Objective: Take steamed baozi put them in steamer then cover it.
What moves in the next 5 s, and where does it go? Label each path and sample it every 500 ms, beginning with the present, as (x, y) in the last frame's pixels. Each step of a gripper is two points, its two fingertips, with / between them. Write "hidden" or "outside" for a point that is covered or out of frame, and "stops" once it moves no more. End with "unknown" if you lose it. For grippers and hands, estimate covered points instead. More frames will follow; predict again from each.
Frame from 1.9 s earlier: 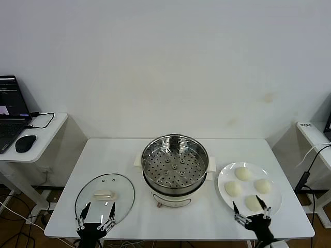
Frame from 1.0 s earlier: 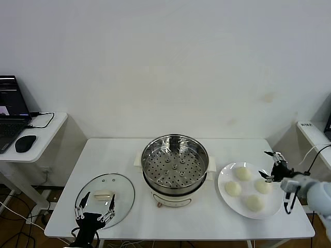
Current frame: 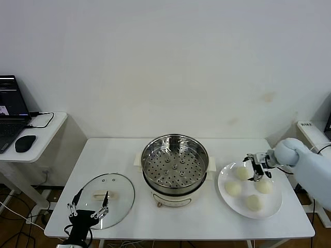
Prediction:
white baozi: (243, 174) (243, 174) (243, 172) (243, 170) (234, 146) (200, 129) (174, 143) (172, 149) stops
robot's left gripper: (82, 190)/(107, 192) (81, 189)/(106, 192) (80, 189)/(105, 191) (79, 187)/(105, 190) (81, 185)/(106, 188) (79, 182)/(104, 184) (75, 180)/(100, 182) (75, 180)/(101, 181) (76, 178)/(102, 180) (77, 175)/(103, 178) (78, 176)/(104, 179)
robot's right gripper: (242, 164)/(246, 181) (241, 165)/(246, 181) (242, 168)/(246, 180) (243, 163)/(247, 175) (230, 132)/(234, 145) (185, 128)/(193, 141) (167, 142)/(178, 150) (166, 147)/(179, 153) (168, 136)/(183, 148) (211, 136)/(221, 154) (238, 166)/(245, 186)

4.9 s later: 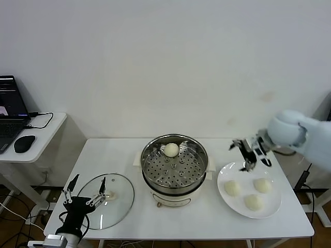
white baozi: (233, 188) (233, 188) (233, 188) (233, 188) (233, 187) (235, 173) (223, 141) (185, 143) (166, 156) (157, 162) (156, 163)
robot's left gripper: (78, 176)/(104, 179) (76, 178)/(102, 180) (74, 178)/(100, 180) (74, 178)/(100, 180) (73, 178)/(100, 180) (75, 175)/(101, 178) (74, 174)/(101, 176) (71, 172)/(98, 174) (71, 172)/(98, 173) (72, 172)/(98, 173) (75, 170)/(101, 172)
robot's right gripper: (236, 160)/(243, 180) (239, 180)/(246, 199) (236, 179)/(242, 198) (233, 180)/(238, 198) (233, 183)/(236, 193) (234, 163)/(237, 176) (215, 131)/(218, 145) (180, 142)/(182, 155) (161, 155)/(162, 168) (159, 155)/(159, 171) (180, 140)/(183, 159)

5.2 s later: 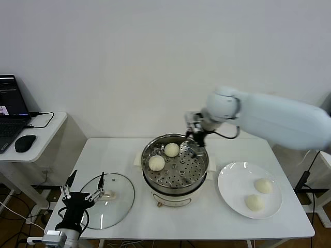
white baozi: (254, 203) (254, 203) (254, 203) (254, 203) (254, 203) (255, 202) (251, 176) (233, 157) (194, 156) (175, 166) (174, 177)
robot's left gripper: (76, 171)/(103, 173) (77, 174)/(103, 177) (78, 178)/(104, 180) (75, 179)/(101, 181) (75, 179)/(101, 181) (75, 178)/(101, 180) (74, 175)/(101, 177) (73, 174)/(100, 176) (69, 173)/(96, 175) stops
robot's right gripper: (199, 140)/(205, 160) (243, 162)/(251, 182) (259, 184)/(267, 205) (254, 191)/(262, 210) (253, 195)/(260, 213) (253, 196)/(258, 210) (253, 172)/(256, 186) (222, 133)/(226, 147) (180, 145)/(188, 158) (169, 165)/(181, 174) (167, 173)/(183, 180)

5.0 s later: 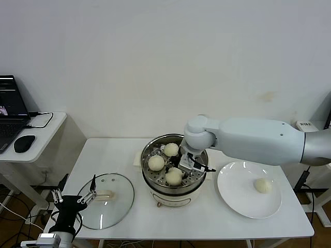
white baozi: (263, 186) (263, 186) (263, 186) (263, 186) (263, 186) (263, 186) (264, 184) (265, 183) (242, 170) (212, 154) (193, 146)
robot's left gripper: (67, 175)/(94, 176) (68, 173)/(95, 174) (74, 173)/(100, 176) (75, 175)/(100, 178) (71, 177)/(97, 179) (71, 177)/(97, 180) (71, 177)/(97, 179) (71, 175)/(97, 177) (73, 173)/(99, 176) (75, 173)/(102, 176) (72, 173)/(99, 175)
robot's right gripper: (167, 173)/(183, 180) (175, 153)/(192, 167) (226, 149)/(234, 169) (259, 168)/(265, 187) (267, 177)/(272, 195) (264, 178)/(267, 195) (264, 180)/(267, 194) (266, 178)/(268, 190) (258, 154)/(260, 167) (216, 132)/(218, 145) (191, 148)/(193, 161)

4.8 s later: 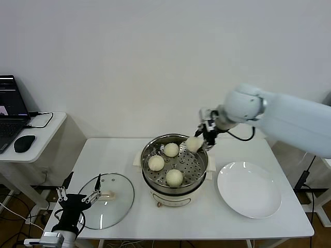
white baozi: (194, 144) (193, 150) (192, 156) (190, 161) stops
robot's left gripper: (73, 173)/(99, 175) (72, 173)/(99, 175) (72, 173)/(99, 175) (72, 173)/(99, 174) (72, 173)/(98, 175) (77, 175)/(102, 177) (76, 179)/(100, 187) (88, 191)/(98, 204) (96, 189)/(101, 202) (98, 182)/(101, 195) (97, 176)/(101, 189)
robot's right gripper: (195, 141)/(197, 154) (191, 154)/(193, 167) (192, 155)/(193, 167) (190, 147)/(191, 166) (193, 139)/(188, 159) (204, 132)/(190, 148) (251, 153)/(230, 159) (290, 180)/(264, 180) (301, 193)/(274, 190) (306, 200)/(279, 196) (304, 202)/(277, 199)

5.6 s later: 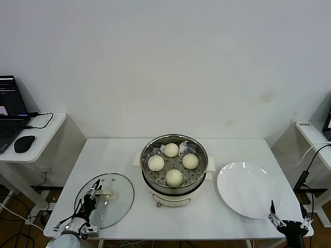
glass lid with cream handle: (104, 201) (99, 199) (82, 184) (104, 168) (127, 161) (150, 159) (174, 158) (175, 160) stops
robot's left gripper: (99, 180)/(101, 186) (96, 181)/(97, 182) (75, 165)/(76, 166) (86, 142)/(87, 144) (125, 136)/(126, 137) (152, 133)/(152, 135) (168, 134)/(168, 136) (171, 137)/(171, 139) (171, 139)/(172, 140) (171, 140)/(171, 142) (170, 137)/(172, 148)
robot's right gripper: (300, 203)/(273, 200) (297, 201)/(271, 198) (290, 198)/(264, 197) (279, 197)/(254, 197) (275, 197)/(250, 198) (275, 200)/(250, 201) (273, 201)/(249, 202) (271, 202)/(247, 203) (269, 202)/(245, 204) (267, 202)/(243, 204) (265, 203)/(242, 205)

